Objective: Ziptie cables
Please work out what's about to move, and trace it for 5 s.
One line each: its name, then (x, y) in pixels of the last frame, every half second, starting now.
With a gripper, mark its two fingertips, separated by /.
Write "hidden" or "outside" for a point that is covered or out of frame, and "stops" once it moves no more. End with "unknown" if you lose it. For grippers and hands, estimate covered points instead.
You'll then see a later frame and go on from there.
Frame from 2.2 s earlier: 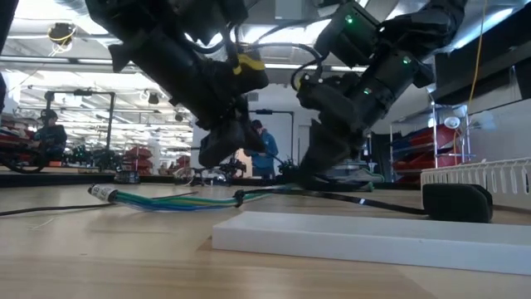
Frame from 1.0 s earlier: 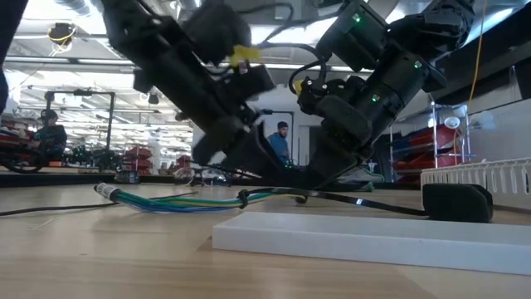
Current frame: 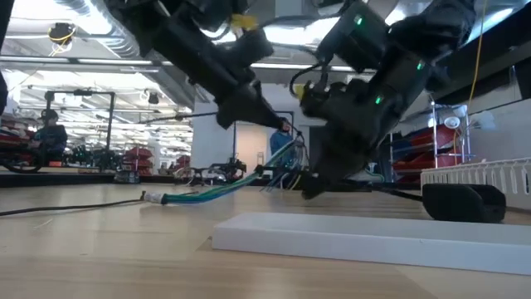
multicolored wire bundle: (236, 181) (236, 183) (237, 188) (237, 193) (237, 198) (237, 198) (237, 198) (237, 198) (234, 198) (224, 198) (219, 199)
black zip tie: (220, 114) (220, 114) (236, 123) (251, 132) (267, 141) (275, 160) (283, 179) (274, 187) (241, 191) (222, 193) (220, 193)
white slotted cable duct: (485, 184) (485, 184) (485, 184) (485, 184) (485, 184) (485, 184) (485, 184) (447, 181) (414, 179) (405, 175) (404, 172)
robot's left gripper: (280, 125)/(280, 125) (278, 129)/(278, 129) (278, 126)/(278, 126) (248, 104)/(248, 104) (217, 132)/(219, 134) (194, 144)/(192, 148) (180, 150)/(178, 153) (180, 149)/(178, 152) (180, 147)/(178, 149) (183, 146)/(181, 148) (224, 137)/(214, 125)
robot's right gripper: (304, 196)/(304, 196) (291, 124)/(295, 125) (287, 145)/(287, 145) (313, 174)/(313, 174) (307, 167)/(308, 167) (375, 122)/(376, 125) (459, 151)/(472, 154) (453, 185)/(455, 186) (406, 179)/(406, 179) (406, 182)/(406, 182) (401, 177)/(400, 176)

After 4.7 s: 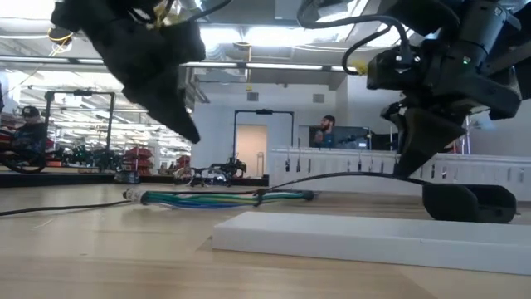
multicolored wire bundle: (219, 199) (219, 199) (219, 196) (193, 170) (170, 117) (166, 106) (166, 106) (168, 106) (218, 86) (302, 58) (393, 77)
black zip tie: (344, 174) (344, 174) (336, 173) (240, 169) (124, 160) (98, 159) (93, 159) (100, 163) (177, 147) (259, 130) (410, 144)
black zip tie: (220, 193) (220, 193) (223, 194) (208, 185) (199, 175) (197, 174) (197, 174) (192, 176) (217, 150) (311, 113) (411, 102)
white slotted cable duct: (403, 173) (405, 172) (409, 174) (400, 171) (378, 181) (373, 184) stops
robot's left gripper: (197, 141)/(195, 138) (225, 178)/(214, 176) (201, 232)/(200, 233) (128, 160)/(128, 160) (140, 103)/(140, 103) (141, 99)/(141, 99) (142, 98)/(142, 98) (145, 96)/(145, 96) (154, 84)/(154, 84) (219, 43)/(219, 43) (264, 84)/(264, 84)
robot's right gripper: (399, 177)/(399, 177) (398, 175)/(398, 175) (399, 175)/(398, 175) (411, 175)/(410, 175) (352, 189)/(352, 189) (313, 106)/(307, 107) (233, 151)/(238, 151) (225, 172)/(231, 169) (260, 125)/(260, 125) (359, 60)/(359, 60) (456, 85)/(456, 85)

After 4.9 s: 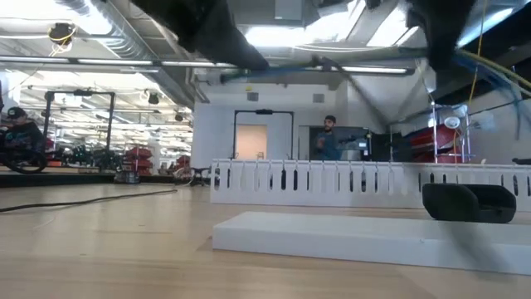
multicolored wire bundle: (386, 58) (423, 154) (409, 171) (380, 151) (347, 175) (336, 184) stops
black zip tie: (394, 137) (473, 171) (459, 186) (330, 124) (287, 116) (266, 98) (253, 83) stops
black zip tie: (411, 98) (411, 118) hidden hidden hidden hidden hidden hidden hidden hidden hidden
white slotted cable duct: (373, 184) (373, 184) (372, 185) (366, 153) (328, 174) (315, 182) stops
thin black cable: (83, 202) (83, 202) (83, 202) (83, 202) (83, 202) (83, 202) (83, 202) (83, 202) (82, 202) (53, 209) hidden
robot's left gripper: (261, 70)/(261, 70) (259, 106)/(259, 106) (260, 107)/(260, 107) (262, 97)/(260, 95) (215, 129)/(205, 131) (206, 110)/(196, 109) (144, 127)/(136, 123) outside outside outside outside
robot's right gripper: (447, 67)/(447, 67) (480, 162)/(480, 162) (456, 184)/(451, 182) (456, 125)/(435, 128) (392, 145)/(383, 144) (371, 118)/(360, 123) (390, 102)/(376, 118) (420, 79)/(399, 110) (425, 73)/(405, 107) (421, 113)/(404, 135) (431, 121)/(409, 145)

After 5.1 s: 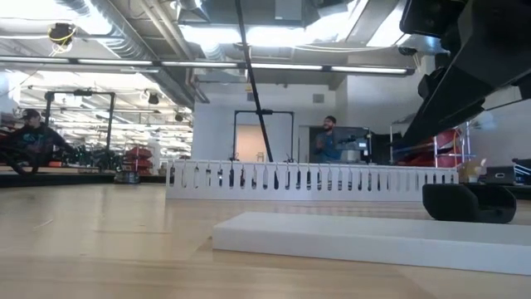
multicolored wire bundle: (334, 184) (334, 184) (334, 184) (334, 184) (334, 184) (334, 184) (334, 184) (334, 184) (332, 185) (324, 185) (315, 186)
black zip tie: (253, 83) (253, 83) (253, 83) (253, 83) (253, 83) (253, 83) (253, 83) (253, 83) (249, 84) (232, 87) (215, 90)
white slotted cable duct: (312, 182) (312, 182) (312, 182) (312, 182) (312, 182) (312, 182) (312, 182) (312, 182) (313, 182) (319, 183) (324, 184)
thin black cable: hidden hidden (35, 231) (130, 165) (207, 112) (194, 149) (164, 183) (158, 189) stops
robot's left gripper: outside outside outside (135, 27)/(135, 27) (173, 36)/(173, 36) (165, 123)/(165, 124) (171, 141)/(170, 143) (227, 121)/(223, 112) (233, 164)/(228, 161) (219, 182)/(210, 183) (173, 195)/(172, 196)
robot's right gripper: (431, 121)/(409, 145) (417, 121)/(400, 141) (417, 120)/(401, 142) (414, 119)/(399, 140) (413, 119)/(397, 140) (397, 118)/(388, 134) (385, 115)/(379, 127) (385, 118)/(379, 131) (381, 117)/(378, 131) (385, 118)/(380, 132) (396, 121)/(386, 136)

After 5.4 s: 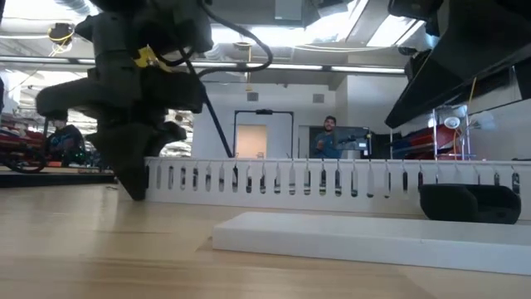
multicolored wire bundle: (309, 187) (306, 187) (307, 186) (307, 186) (307, 186) (307, 186) (307, 186) (307, 186) (307, 186) (307, 186) (273, 186)
black zip tie: (202, 93) (201, 94) (199, 95) (196, 94) (189, 92) (184, 91) (184, 91) (184, 91) (186, 92) (194, 94) (167, 92)
white slotted cable duct: (329, 185) (328, 185) (330, 184) (330, 184) (330, 184) (330, 184) (330, 184) (330, 184) (330, 184) (330, 184) (296, 184)
white duct cover: (377, 241) (377, 241) (377, 241) (377, 241) (377, 241) (376, 242) (373, 243) (369, 243) (357, 225) (336, 145) (348, 110)
robot's left gripper: (145, 199)/(142, 200) (151, 191)/(130, 193) (174, 95)/(159, 86) (168, 34)/outside (155, 45)/(124, 8) (147, 42)/(112, 4) (148, 42)/(113, 3) (148, 42)/(114, 3) (157, 31)/outside (248, 52)/(233, 33) (302, 132)/(288, 130)
robot's right gripper: (406, 108)/(390, 126) (405, 110)/(389, 127) (465, 27)/(433, 68) outside (463, 120)/(394, 155) (398, 213)/(364, 203) (370, 292)/(352, 250) outside/(356, 270) (335, 243)/(326, 216) (300, 138)/(305, 144) (301, 133)/(307, 146)

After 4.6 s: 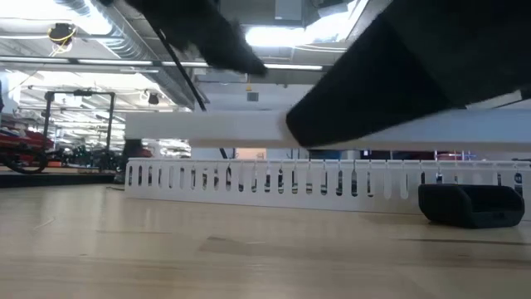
multicolored wire bundle: (307, 186) (264, 186) (221, 185) (178, 185) (192, 187) (206, 188) (205, 188) (195, 187) (143, 185) (133, 185) (136, 183)
black zip tie: (196, 94) (160, 92) (123, 89) (87, 87) (86, 85) (85, 84) (80, 86) (73, 91) (18, 101) (9, 104) (58, 121)
white slotted cable duct: (330, 184) (288, 183) (246, 182) (203, 181) (214, 182) (224, 184) (219, 184) (203, 184) (151, 181) (141, 180) (142, 180)
white duct cover: (332, 130) (353, 105) (373, 81) (394, 56) (404, 41) (415, 26) (422, 27) (427, 38) (431, 81) (431, 92) (429, 90)
black plastic holder: (471, 206) (471, 206) (471, 206) (471, 206) (478, 206) (485, 207) (491, 207) (496, 208) stops
robot's left gripper: (264, 71)/(250, 56) (302, 154)/(288, 155) (265, 190)/(252, 195) (159, 213)/(134, 220) (167, 197)/(134, 195) (282, 103)/(262, 76) (336, 181)/(331, 179) (266, 208)/(254, 218) (191, 206)/(166, 211) (266, 145)/(257, 132) (292, 172)/(289, 177)
robot's right gripper: (300, 136)/(306, 145) (302, 133)/(308, 147) (303, 138)/(311, 147) (367, 57)/(359, 79) (389, 72)/(380, 77) (401, 35)/(393, 44) (400, 26)/(395, 37) (402, 41)/(397, 52) (404, 93)/(399, 100) (400, 102)/(396, 104) (397, 99)/(394, 102)

